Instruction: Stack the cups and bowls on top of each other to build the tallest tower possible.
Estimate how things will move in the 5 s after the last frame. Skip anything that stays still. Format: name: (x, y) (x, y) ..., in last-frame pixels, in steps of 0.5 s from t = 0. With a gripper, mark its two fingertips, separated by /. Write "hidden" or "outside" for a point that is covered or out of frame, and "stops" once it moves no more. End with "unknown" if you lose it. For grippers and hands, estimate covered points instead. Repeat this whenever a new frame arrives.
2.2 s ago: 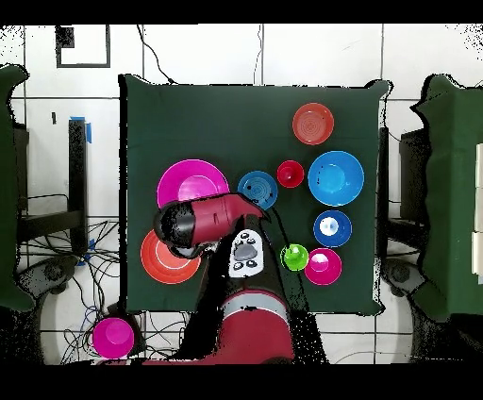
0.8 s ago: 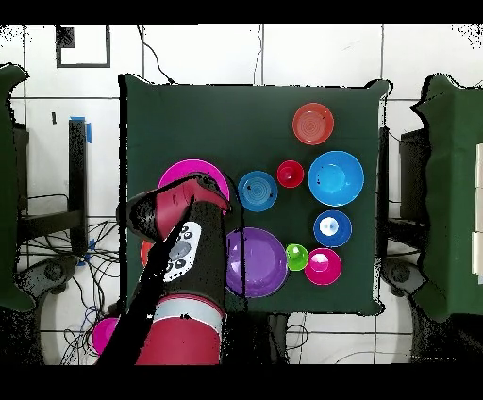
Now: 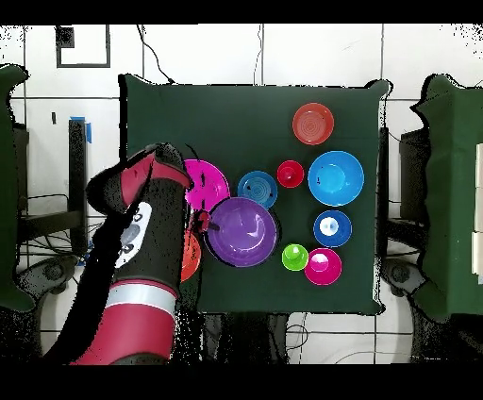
purple bowl: (242, 232) (238, 205) (241, 183) (260, 158) (265, 133) (267, 113) (287, 103) (304, 107) (300, 106) (293, 102) (297, 97)
gripper: (216, 227)/(216, 227) (211, 202)/(211, 202) (214, 178)/(214, 178) (233, 154)/(233, 154) (236, 136)/(236, 136) (233, 119)/(233, 119) (253, 109)/(253, 109) (272, 116)/(272, 116) (266, 118)/(266, 118) (259, 112)/(259, 112) (261, 107)/(261, 107)

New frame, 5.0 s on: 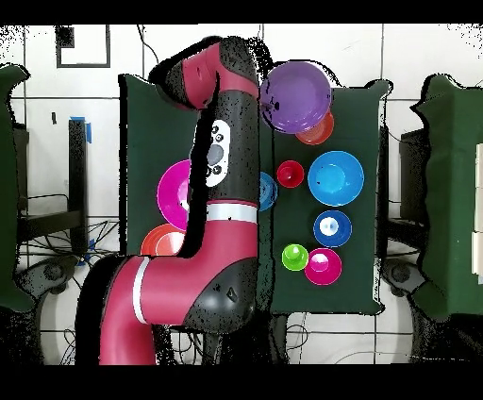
purple bowl: (297, 97) (298, 94) (299, 92) (300, 91) (303, 89) (308, 90) (314, 89) (317, 89) (315, 99) (312, 112) (312, 117)
gripper: (261, 107)/(261, 107) (263, 105)/(263, 105) (263, 103)/(263, 103) (264, 101)/(264, 101) (266, 100)/(266, 100) (272, 100)/(272, 100) (277, 100)/(277, 100) (280, 99)/(280, 99) (281, 106)/(281, 106) (278, 122)/(278, 122) (279, 130)/(279, 130)

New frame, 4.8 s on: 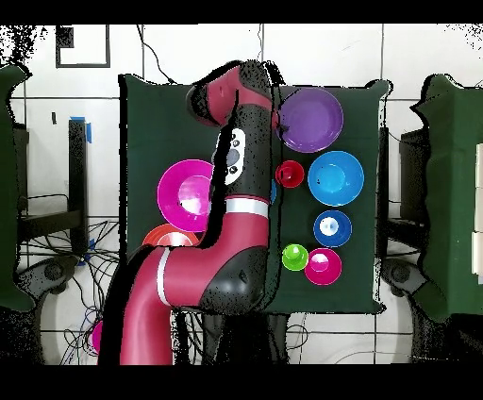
purple bowl: (311, 119) (313, 114) (315, 108) (316, 107) (317, 107) (317, 107) (316, 107) (317, 104) stops
gripper: (278, 130)/(278, 130) (281, 125)/(281, 125) (282, 122)/(282, 122) (283, 121)/(283, 121) (283, 120)/(283, 120) (283, 120)/(283, 120) (283, 119)/(283, 119) (284, 116)/(284, 116) stops

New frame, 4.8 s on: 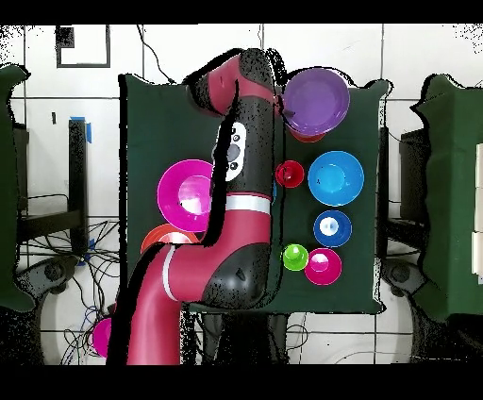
purple bowl: (316, 101) (315, 102) (312, 97) (306, 92) (301, 90) (302, 90) (308, 90) (315, 100) (316, 104) (315, 98) (318, 92)
small red-orange bowl: (308, 122) (308, 122) (309, 122) (313, 117) (315, 114) (315, 114) (317, 119) stops
gripper: (282, 115)/(282, 115) (281, 115)/(281, 115) (280, 115)/(282, 114) (277, 116)/(288, 112) (277, 116)/(288, 111) (276, 116)/(287, 111) (281, 113)/(281, 113) (280, 112)/(280, 112) (280, 113)/(280, 113) (278, 110)/(278, 110) (280, 105)/(280, 105)

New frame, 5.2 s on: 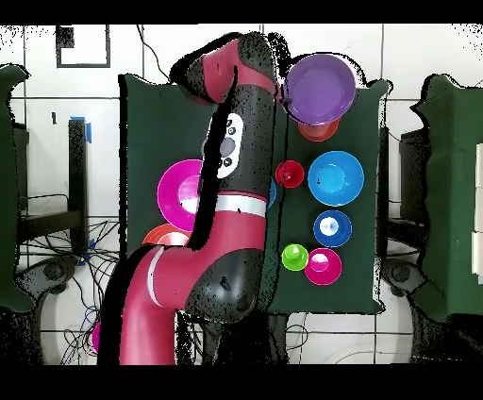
purple bowl: (321, 90) (322, 85) (323, 94) (324, 102) (322, 103) (319, 100) stops
gripper: (281, 102)/(281, 102) (280, 97)/(280, 97) (282, 104)/(282, 104) (284, 113)/(284, 113) (283, 113)/(283, 113) (281, 112)/(281, 112) (278, 107)/(278, 107) stops

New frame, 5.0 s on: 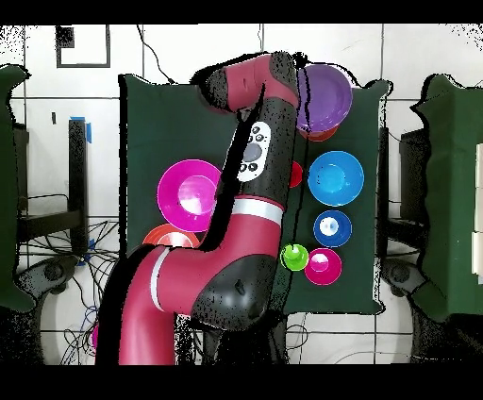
purple bowl: (318, 98) (318, 94) (318, 94) (318, 94) (318, 93) (318, 91) (318, 90) (318, 88) (319, 87) (322, 86) (325, 87)
gripper: (280, 107)/(280, 107) (279, 104)/(279, 104) (279, 103)/(279, 103) (279, 103)/(279, 103) (280, 103)/(280, 103) (280, 101)/(280, 101) (280, 100)/(280, 100) (279, 99)/(279, 99) (280, 98)/(280, 98) stops

